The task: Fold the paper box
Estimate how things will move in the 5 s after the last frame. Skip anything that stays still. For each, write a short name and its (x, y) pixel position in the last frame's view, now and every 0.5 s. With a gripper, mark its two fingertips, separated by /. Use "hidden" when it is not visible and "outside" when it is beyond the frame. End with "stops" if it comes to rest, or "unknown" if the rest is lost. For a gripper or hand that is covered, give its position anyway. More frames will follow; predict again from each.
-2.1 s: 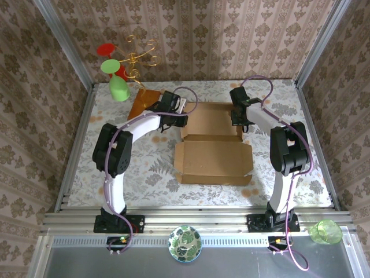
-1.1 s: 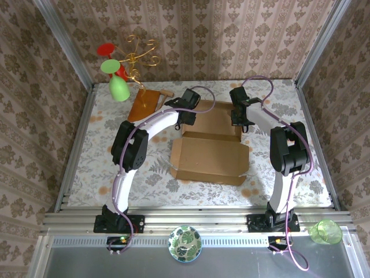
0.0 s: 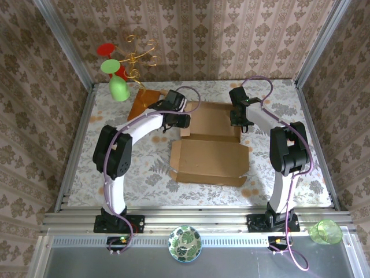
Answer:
brown cardboard box: (210, 145) (208, 145) (206, 145) (205, 145) (204, 145) stops
robot's left gripper: (178, 120)/(186, 122) (181, 120)/(183, 120) (182, 118)/(182, 118) (181, 117)/(189, 119) (177, 114)/(188, 115) (178, 111)/(183, 112) (181, 113)/(181, 114) (178, 113)/(185, 116) (174, 118)/(182, 121) (179, 119)/(179, 119) (175, 117)/(183, 119)

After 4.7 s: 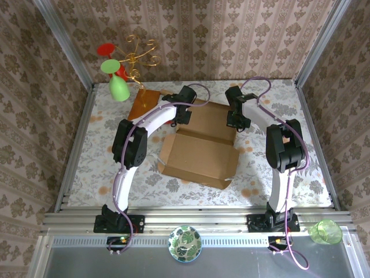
brown cardboard box: (202, 145) (202, 144) (206, 134) (212, 126) (213, 126) (214, 122) (210, 125) (198, 125) (197, 130) (197, 136) (187, 130)
robot's left gripper: (179, 119)/(179, 119) (175, 115)/(185, 117) (174, 108)/(186, 108) (171, 144)/(183, 137) (180, 141)/(185, 138) (181, 126)/(181, 125) (172, 116)/(172, 116) (167, 101)/(168, 101) (172, 95)/(172, 95) (188, 95)/(189, 96) (186, 94)/(186, 94)
robot's right gripper: (237, 126)/(238, 126) (239, 127)/(240, 127) (248, 130)/(249, 130) (252, 132)/(253, 133) (252, 132)/(253, 133) (245, 136)/(251, 139) (229, 125)/(245, 133) (222, 112)/(228, 116) (226, 89)/(230, 94) (231, 92)/(236, 101) (228, 105)/(236, 106)

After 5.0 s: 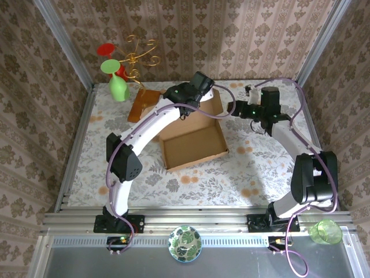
brown cardboard box: (187, 130) (186, 133) (187, 133) (188, 133) (190, 131) (193, 131) (194, 130) (193, 130) (193, 128) (194, 127) (196, 130)
robot's left gripper: (186, 94)/(186, 94) (188, 97)/(188, 97) (189, 97)/(189, 98) (190, 97)/(190, 98) (182, 81)/(193, 97) (134, 120)/(148, 122) (137, 128)/(151, 127) (147, 125)/(155, 124) (156, 120)/(156, 120) (161, 118)/(161, 118) (163, 118)/(163, 118)
robot's right gripper: (227, 105)/(235, 106) (212, 106)/(219, 101) (215, 106)/(222, 101) (216, 106)/(222, 101) (217, 106)/(218, 106) (219, 104)/(220, 104) (220, 105)/(221, 105) (221, 105)/(221, 104) (218, 108)/(218, 108) (223, 105)/(223, 105) (224, 111)/(225, 111)

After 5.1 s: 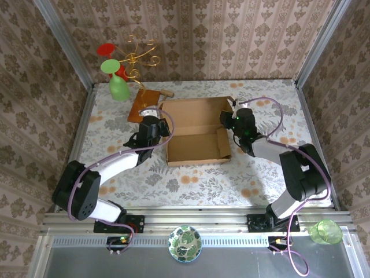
robot's right gripper: (223, 111)/(229, 112) (235, 123)/(244, 126) (229, 141)/(237, 142) (228, 140)/(233, 140) (233, 142)/(234, 141) (231, 142)/(232, 142) (228, 139)/(235, 138) (233, 147)/(238, 147) (235, 149)/(236, 149) (231, 150)/(240, 149) (233, 121)/(244, 124)

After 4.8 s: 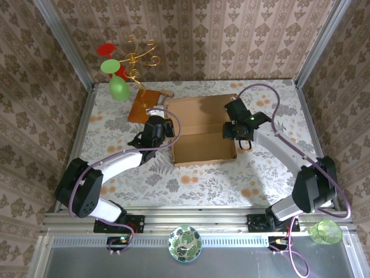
brown cardboard box: (202, 130) (204, 131) (205, 135) (204, 139) (202, 142) (200, 143) (198, 144) (194, 147) stops
robot's left gripper: (168, 119)/(169, 119) (170, 119)/(170, 119) (172, 121)/(172, 121) (173, 123)/(173, 123) (174, 123)/(175, 123) (173, 124)/(174, 124) (171, 128)/(173, 128) (166, 135)/(173, 134) (161, 138)/(170, 136) (140, 120)/(147, 114) (159, 124)/(164, 120)
robot's right gripper: (228, 133)/(240, 133) (254, 92)/(264, 99) (241, 99)/(249, 107) (237, 117)/(243, 126) (233, 122)/(238, 132) (230, 124)/(234, 132) (227, 130)/(230, 135) (225, 135)/(229, 139) stops

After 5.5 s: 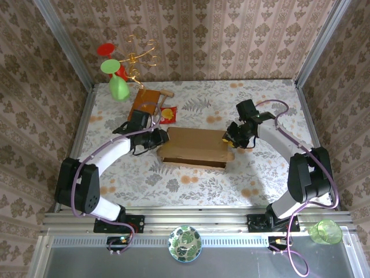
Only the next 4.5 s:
robot's left gripper: (164, 141)/(168, 139) (165, 149)/(170, 147) (161, 150)/(170, 148) (164, 152)/(170, 151) (168, 152)/(169, 151) (169, 152)/(170, 152) (166, 151)/(167, 151) (165, 151)/(165, 151) (155, 148)/(160, 145) (147, 154)/(151, 143)
robot's right gripper: (224, 140)/(228, 143) (227, 145)/(230, 147) (227, 148)/(232, 150) (227, 147)/(232, 149) (232, 146)/(242, 151) (228, 145)/(238, 154) (225, 138)/(236, 147) (213, 138)/(222, 147) (210, 138)/(214, 145) (215, 137)/(218, 146)

